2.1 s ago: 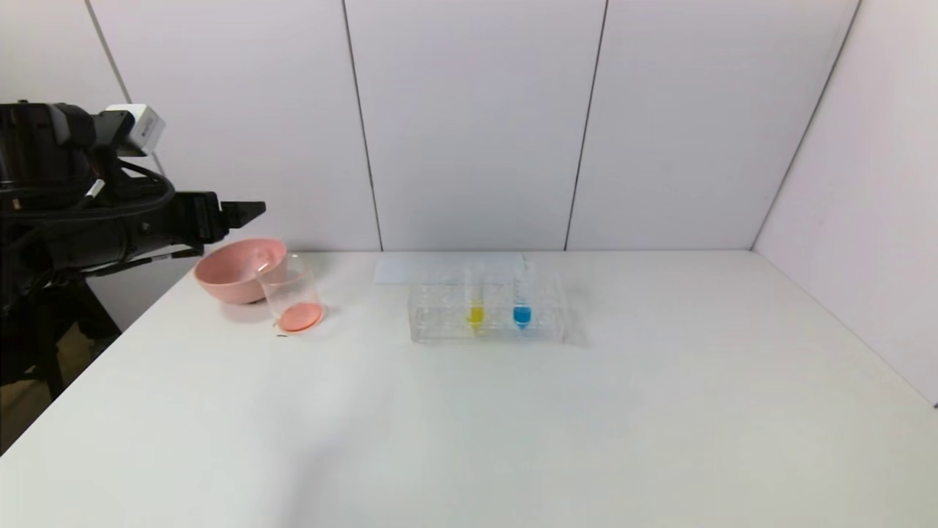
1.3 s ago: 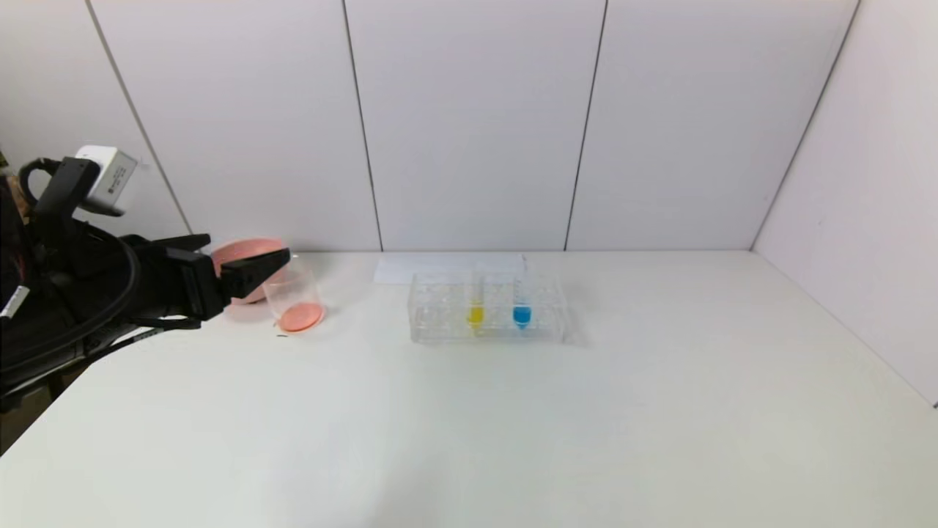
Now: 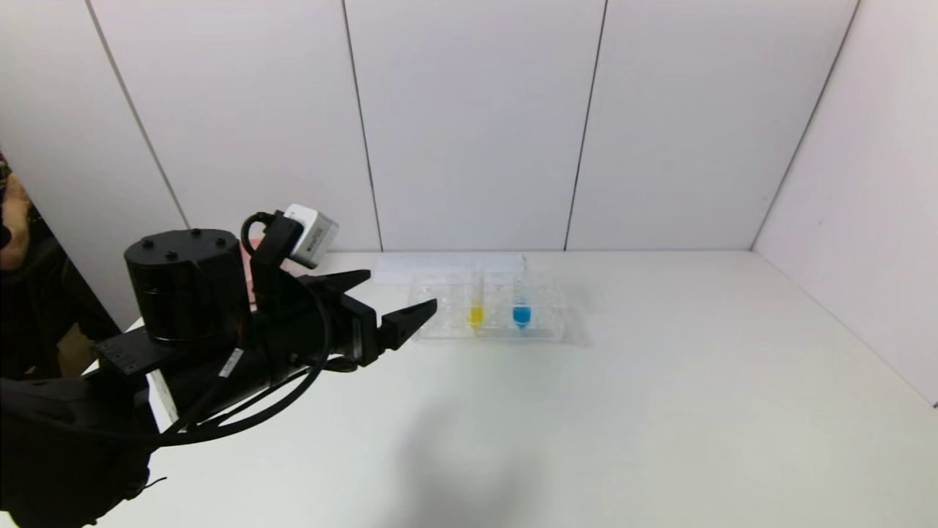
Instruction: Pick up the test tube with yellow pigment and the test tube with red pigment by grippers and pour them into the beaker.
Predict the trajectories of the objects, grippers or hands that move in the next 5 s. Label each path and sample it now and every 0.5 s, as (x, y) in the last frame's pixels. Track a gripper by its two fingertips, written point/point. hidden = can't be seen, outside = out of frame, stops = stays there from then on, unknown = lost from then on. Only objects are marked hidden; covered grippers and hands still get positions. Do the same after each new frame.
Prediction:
robot's left gripper: (362, 278)/(422, 304) (401, 289)/(463, 310) (427, 291)/(490, 306) (431, 291)/(493, 303) (440, 287)/(500, 298) (447, 279)/(508, 287) (451, 282)/(511, 290) (457, 285)/(510, 292) (477, 289)/(491, 291) (479, 287)/(493, 289) (480, 277)/(494, 279)

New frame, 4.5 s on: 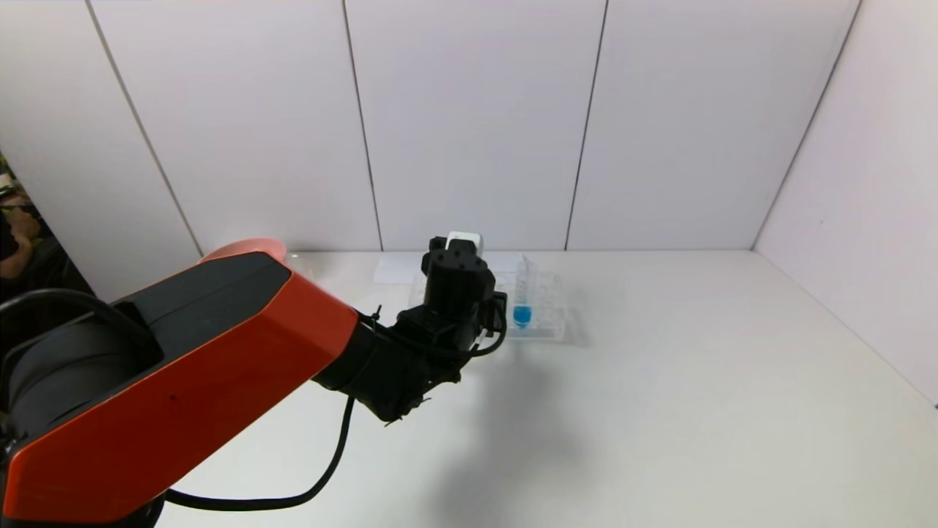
test tube with yellow pigment: hidden hidden hidden hidden (462, 233) (423, 208) (346, 178) (284, 172) (230, 169) (188, 182) (169, 202)
robot's left gripper: (479, 287)/(493, 289) (480, 278)/(494, 280) (480, 262)/(495, 264) (475, 240)/(490, 241) (466, 225)/(481, 226) (427, 197)/(444, 199) (346, 165)/(364, 167) (282, 160)/(300, 161) (228, 158)/(246, 159) (188, 169)/(206, 170) (156, 191)/(174, 192)

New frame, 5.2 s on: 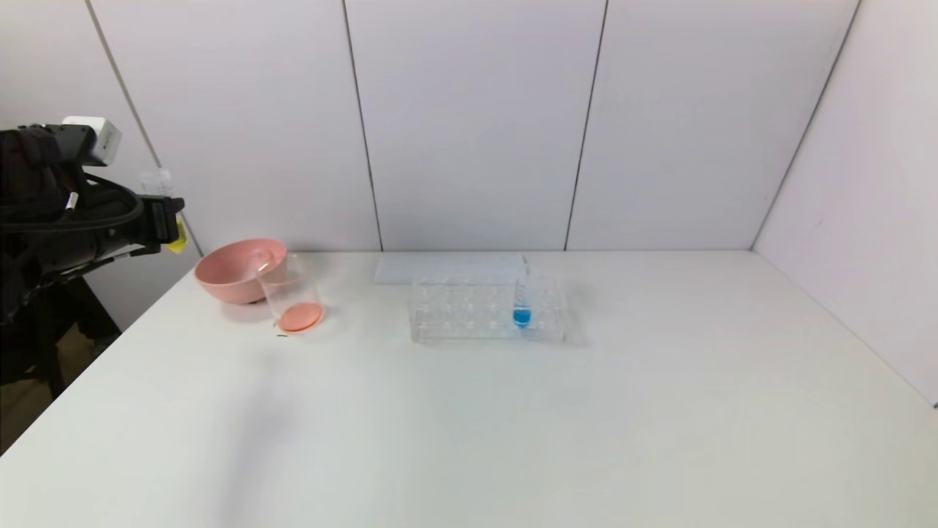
test tube with yellow pigment: (166, 211) (175, 225) (178, 235) (179, 242) (183, 249) (181, 254) (180, 259) (177, 267) (180, 268) (187, 267) (196, 270)
robot's left gripper: (158, 199)/(175, 200) (168, 218)/(184, 219) (174, 224)/(189, 228) (173, 236)/(187, 242) (181, 238)/(193, 244) (184, 240)/(195, 248) (185, 245)/(194, 254) (181, 260)/(188, 270) (187, 260)/(193, 270) (194, 256)/(198, 268) (205, 261)/(207, 272)

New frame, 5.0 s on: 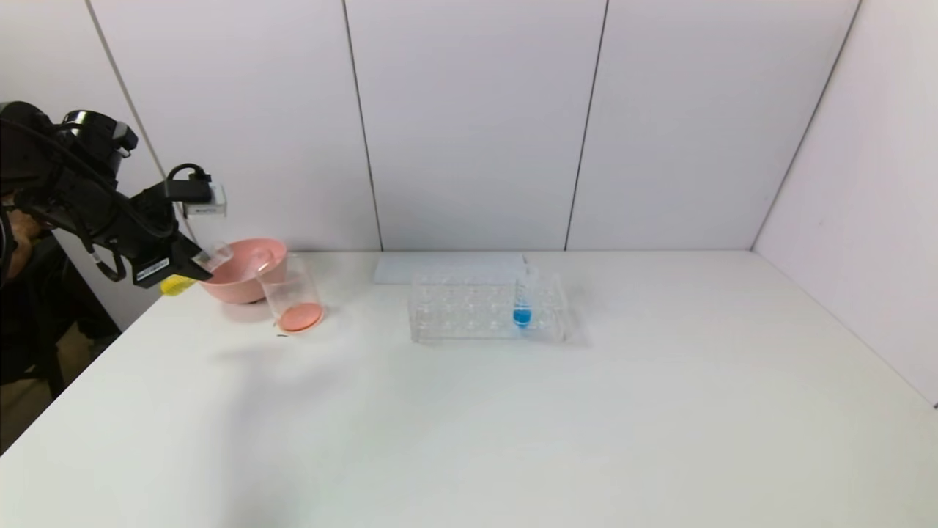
test tube with yellow pigment: (196, 270) (198, 269) (201, 268) (205, 267) (211, 266) (217, 265) (227, 263) (234, 263) (238, 262) stops
robot's left gripper: (205, 261)/(207, 272) (208, 262)/(210, 273) (209, 260)/(210, 272) (216, 260)/(216, 272) (220, 257)/(221, 270) (225, 257)/(225, 270) (234, 256)/(234, 269) (241, 257)/(241, 269) stops

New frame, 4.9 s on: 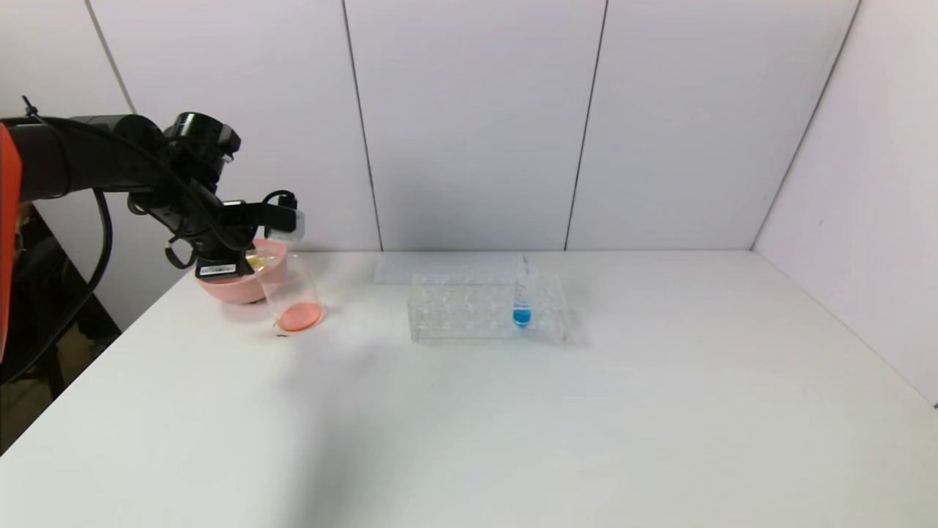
test tube with yellow pigment: (242, 260) (242, 258) (242, 257) (241, 256) (237, 252) (234, 250) (232, 250) (228, 240) (231, 221) (237, 200) (247, 183)
robot's left gripper: (250, 254)/(250, 267) (250, 255)/(249, 268) (250, 254)/(249, 267) (249, 255)/(247, 267) (247, 244)/(243, 257) (249, 245)/(244, 258) (246, 244)/(242, 256) (242, 234)/(239, 247) (239, 212)/(242, 226) (241, 190)/(248, 201) (246, 172)/(257, 179)

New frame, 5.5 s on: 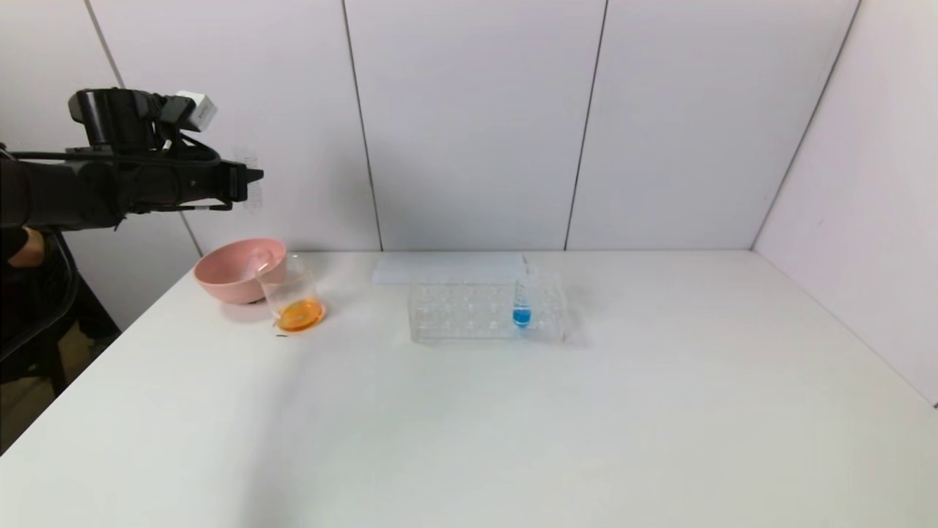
test tube with yellow pigment: (249, 180) (241, 213) (243, 233) (245, 241) (247, 248) (248, 262) stops
robot's left gripper: (244, 168)/(256, 170) (232, 206)/(244, 205) (238, 226)/(250, 225) (242, 232)/(254, 231) (241, 235)/(256, 234) (228, 236)/(273, 232) (206, 213)/(261, 209) (140, 169)/(212, 167) (17, 197)/(111, 203) outside outside

